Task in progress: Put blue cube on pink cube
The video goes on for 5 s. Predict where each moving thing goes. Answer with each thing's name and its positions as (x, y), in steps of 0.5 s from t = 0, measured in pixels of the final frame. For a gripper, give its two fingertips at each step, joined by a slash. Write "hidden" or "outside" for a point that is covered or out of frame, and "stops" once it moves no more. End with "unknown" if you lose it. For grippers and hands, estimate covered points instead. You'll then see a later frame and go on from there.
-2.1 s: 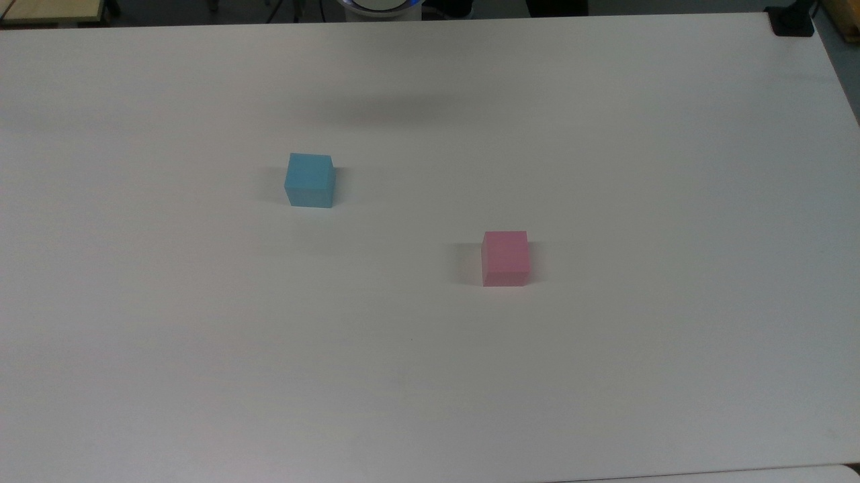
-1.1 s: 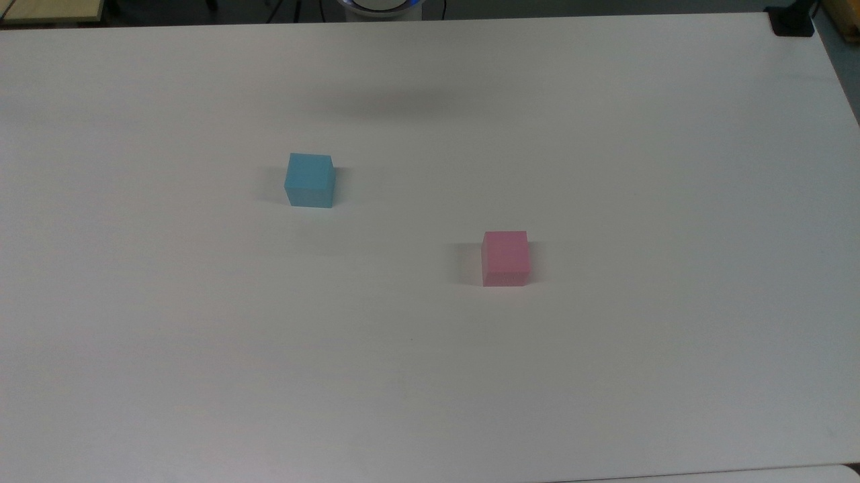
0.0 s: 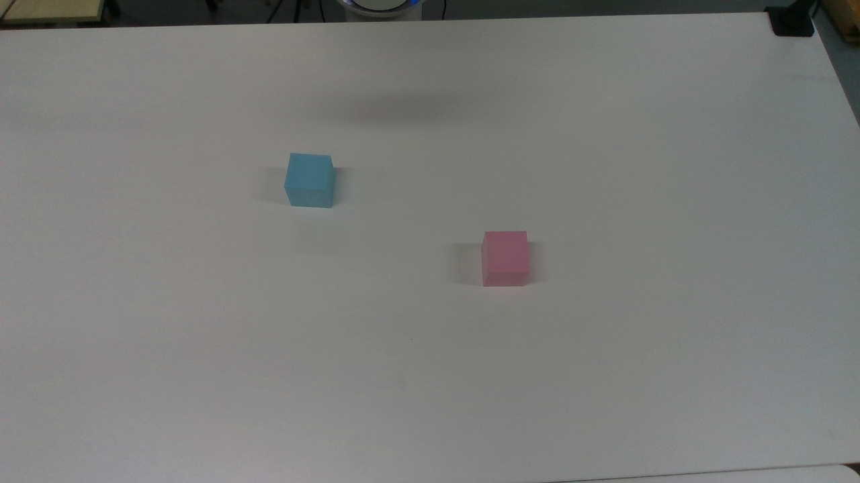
blue cube: (310, 180) (310, 180) (310, 180) (310, 180) (310, 180) (310, 180) (310, 180) (310, 180) (310, 180) (312, 175) (323, 160)
black robot gripper: outside (222, 3)/(308, 8) (223, 6)/(309, 13) (223, 11)/(308, 17) (229, 41)/(313, 48) (254, 102)/(329, 107) (269, 134)/(338, 138) (277, 153)/(342, 157) (280, 169)/(343, 172) (286, 168)/(340, 171) (301, 154)/(347, 158)

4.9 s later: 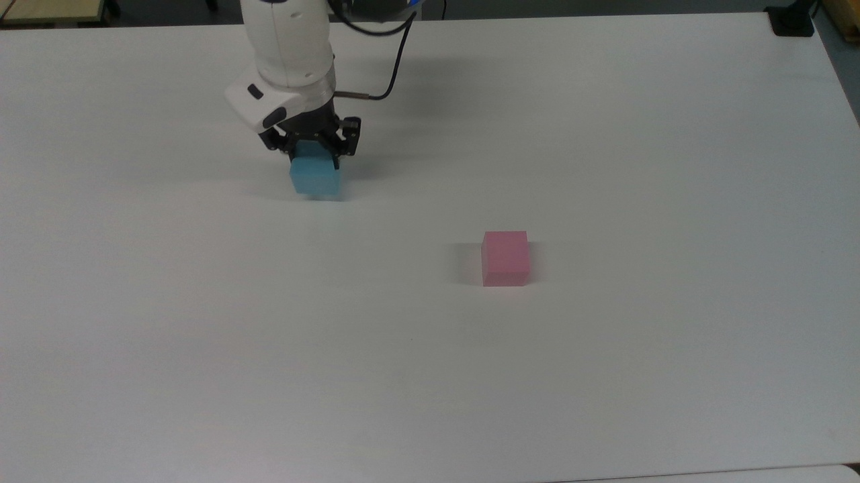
blue cube: (314, 169) (353, 131) (384, 120) (460, 158) (503, 203) (516, 225) (520, 232) (519, 237) stops
black robot gripper: (293, 162)/(337, 166) (329, 128)/(379, 129) (358, 116)/(411, 117) (432, 157)/(487, 156) (477, 202)/(529, 200) (489, 224)/(540, 221) (494, 230)/(544, 227) (493, 236)/(543, 232) (481, 232)/(542, 234) (452, 199)/(526, 206) (356, 68)/(442, 83)

